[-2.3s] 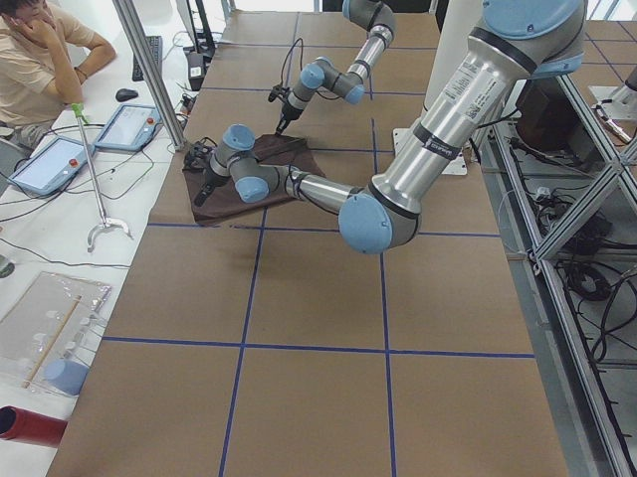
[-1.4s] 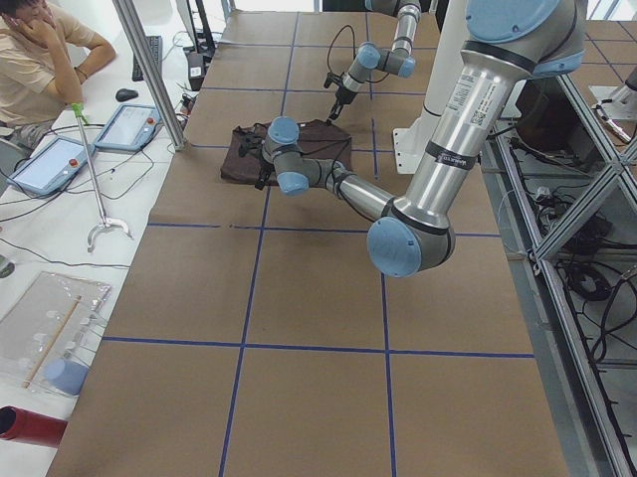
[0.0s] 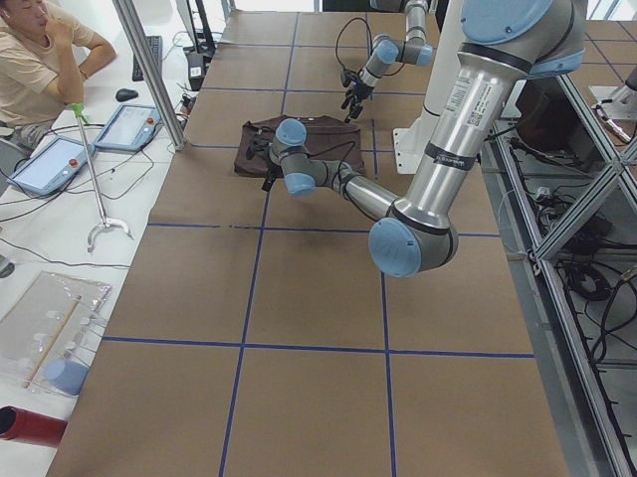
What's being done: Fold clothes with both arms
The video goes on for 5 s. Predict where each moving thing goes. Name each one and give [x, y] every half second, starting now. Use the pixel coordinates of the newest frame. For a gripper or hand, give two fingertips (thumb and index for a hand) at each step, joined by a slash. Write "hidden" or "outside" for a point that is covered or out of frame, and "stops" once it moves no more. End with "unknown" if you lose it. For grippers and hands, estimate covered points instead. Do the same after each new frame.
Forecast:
robot's right gripper: [346, 123]/[343, 110] [360, 130]/[355, 120] [363, 132]/[359, 124] [361, 131]/[358, 125] [359, 129]/[357, 126] [359, 129]/[357, 126] [358, 128]/[358, 128] [357, 127]/[357, 127] [355, 122]/[355, 122] [358, 117]/[358, 117] [360, 118]/[359, 112]

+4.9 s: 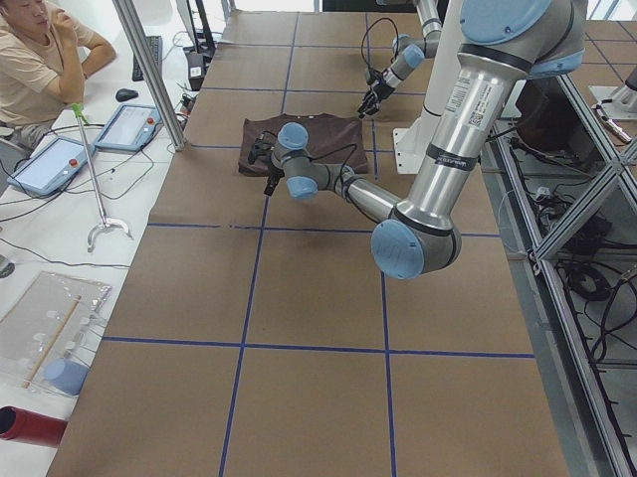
person's hand: [54, 22]/[49, 9] [51, 21]/[46, 10] [47, 21]/[43, 11] [43, 20]/[34, 14] [39, 19]/[22, 17] [36, 19]/[15, 19] stops
robot's left gripper: [268, 192]/[277, 172] [280, 185]/[286, 163] [328, 169]/[326, 149] [360, 178]/[355, 160] [365, 175]/[361, 163] [366, 174]/[361, 163] [365, 170]/[363, 165] stops
robot's right gripper: [360, 118]/[359, 114] [359, 111]/[357, 102] [353, 107]/[353, 100] stops

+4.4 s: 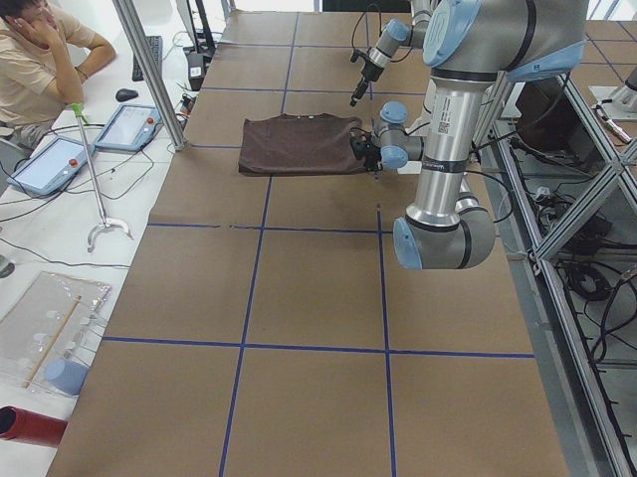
robot's right gripper: [351, 106]/[353, 101] [351, 107]/[353, 101] [350, 109]/[354, 104] [354, 114]/[360, 105] [355, 124]/[358, 112] [352, 129]/[355, 118] [351, 129]/[354, 118] [350, 129]/[354, 119] [350, 130]/[354, 121] [350, 127]/[350, 126] [349, 126]/[349, 125]

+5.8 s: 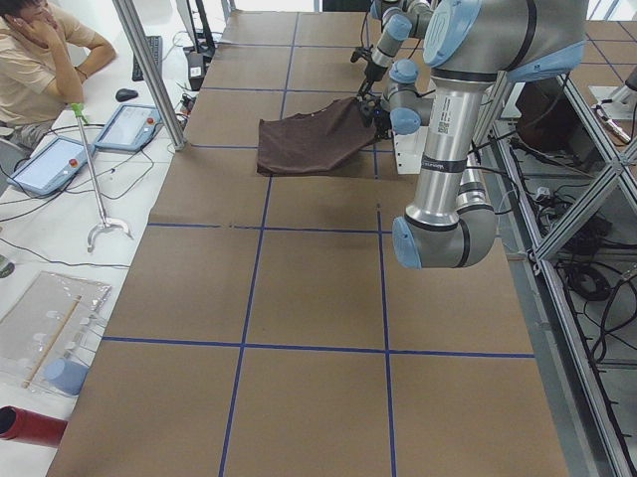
dark brown shirt: [317, 138] [324, 138] [332, 137] [329, 141] [326, 143] [323, 145] stops
robot's left gripper: [377, 138]/[377, 138] [388, 122]/[388, 122] [373, 121]/[373, 120] [335, 128]/[335, 127] [311, 148]/[311, 147] [305, 158]/[305, 158] [300, 160]/[300, 159] [295, 162]/[296, 148] stops
robot's right gripper: [357, 105]/[357, 104] [371, 87]/[372, 86] [364, 91]/[364, 90] [339, 100]/[339, 99] [313, 121]/[313, 120] [305, 127]/[305, 126] [302, 125]/[303, 123] [301, 123]/[305, 113] [316, 133]/[317, 120] [308, 133]/[308, 118] [282, 119]/[286, 104]

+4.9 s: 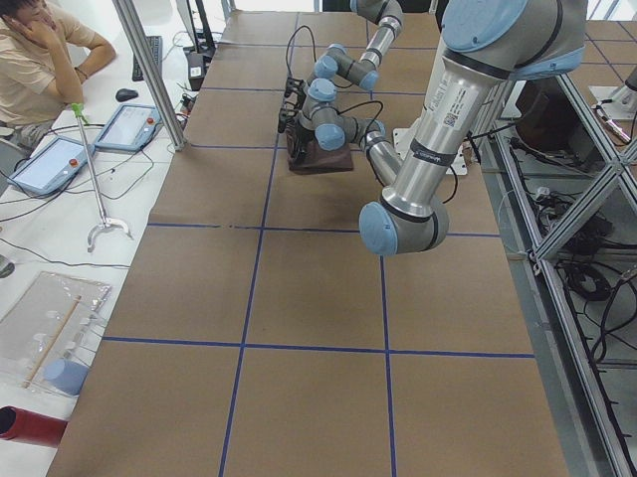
dark brown shirt: [320, 144] [320, 145] [320, 145] [320, 145] [320, 144] [320, 144] [320, 143] [320, 142] [316, 145] [313, 148] [309, 151]
robot's left gripper: [296, 164]/[298, 145] [299, 164]/[300, 145] [319, 160]/[321, 143] [318, 159]/[319, 144] [294, 171]/[295, 156] [264, 184]/[265, 169] [270, 175]/[273, 158] [293, 173]/[293, 155] [297, 170]/[296, 164] [296, 171]/[296, 170] [285, 180]/[285, 179]
robot's right gripper: [286, 122]/[289, 107] [264, 103]/[269, 89] stops

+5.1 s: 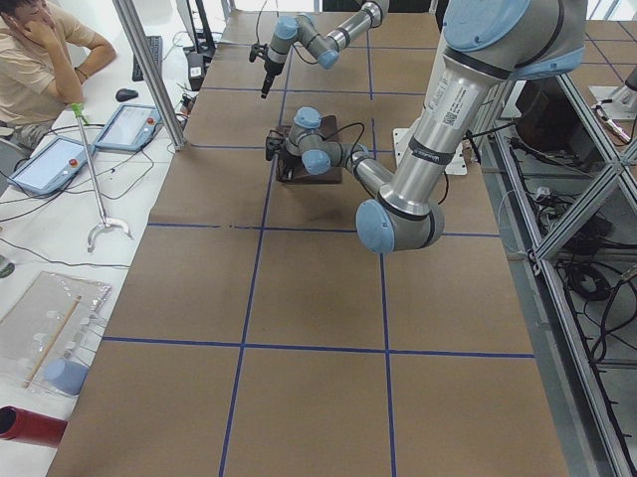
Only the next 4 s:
robot's left gripper: [283, 181]/[283, 180] [271, 185]/[271, 182] [265, 188]/[268, 172] stops
robot's right gripper: [264, 98]/[269, 86] [265, 101]/[270, 89] [272, 115]/[276, 104] [280, 127]/[283, 118] [281, 130]/[283, 122] [283, 133]/[284, 126] [283, 133]/[284, 127] [283, 136]/[285, 130] [284, 134]/[284, 133]

